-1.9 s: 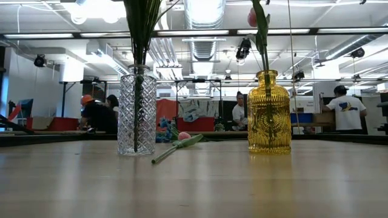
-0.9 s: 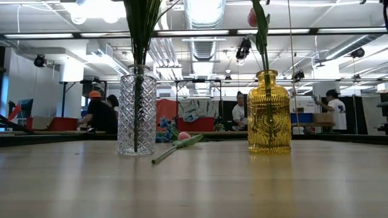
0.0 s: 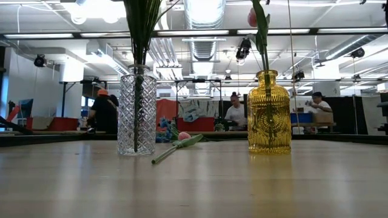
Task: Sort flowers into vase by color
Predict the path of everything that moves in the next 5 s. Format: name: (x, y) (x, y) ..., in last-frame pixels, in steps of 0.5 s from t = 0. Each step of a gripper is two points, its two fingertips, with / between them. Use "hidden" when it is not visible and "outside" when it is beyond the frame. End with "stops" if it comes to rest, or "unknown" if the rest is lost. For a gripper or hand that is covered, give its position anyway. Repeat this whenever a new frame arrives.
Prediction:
tulip with long green stem: hidden hidden hidden hidden (309, 42) (316, 34) (283, 32) (271, 34) (269, 38) (272, 45) (270, 53)

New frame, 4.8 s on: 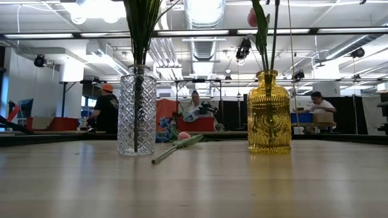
pink tulip with green stem: (181, 144) (181, 144) (181, 144) (181, 144) (181, 144) (181, 144) (181, 144) (181, 144) (181, 144) (212, 150) (167, 157)
tulip with long green stem: (273, 51) (264, 57) stops
robot's left gripper: outside outside outside outside outside (236, 78)/(236, 78) (172, 123)/(175, 124) (152, 133)/(175, 140) (147, 158)/(163, 162) (155, 161)/(155, 161) (22, 171)/(22, 171)

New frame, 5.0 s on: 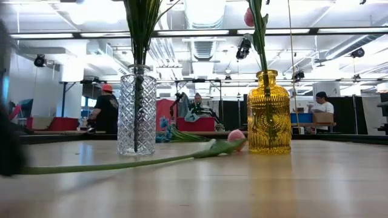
pink tulip with green stem: (167, 157) (164, 160) (164, 160) (164, 160) (164, 160) (164, 160) (164, 160) (164, 160) (164, 160) (164, 160) (176, 157)
robot's left gripper: (22, 171)/(22, 171) outside (153, 78)/(170, 82) (169, 124)/(179, 131) outside (176, 15)/(176, 15) (185, 104)/(188, 101) (173, 121)/(180, 119) (175, 144)/(183, 144) (183, 151)/(193, 153) (168, 150)/(176, 153)

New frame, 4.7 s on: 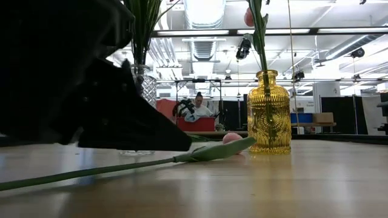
pink tulip with green stem: (164, 160) (183, 155) (203, 149) (197, 33) hidden hidden hidden hidden hidden hidden (317, 33)
tulip with long green stem: (263, 58) (273, 57) (283, 56) stops
yellow glass vase: (269, 115) (276, 115) (283, 115) stops
robot's left gripper: (181, 144)/(190, 144) (165, 161)/(172, 165) (163, 156)/(163, 156) (130, 6)/(130, 6) outside outside outside outside outside outside outside

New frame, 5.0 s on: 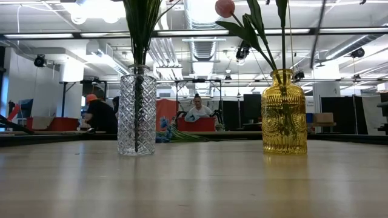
pink tulip with green stem: (317, 33) (295, 29) (293, 33) (291, 33) (292, 33) (291, 35) (291, 37) (295, 40) (300, 42) stops

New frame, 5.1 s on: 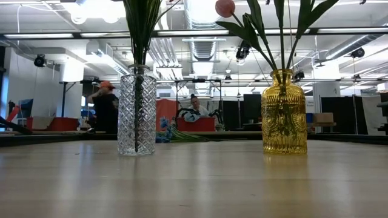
robot's left gripper: outside outside outside (168, 39)/(168, 36) (168, 62)/(167, 58) (156, 39)/(154, 34) (139, 12)/(140, 5) outside outside outside outside
robot's right gripper: outside outside outside outside outside (247, 5)/(252, 11) (253, 58)/(256, 59) (252, 95)/(255, 96) (247, 123)/(248, 122) (244, 133)/(246, 132) (245, 139)/(246, 136)

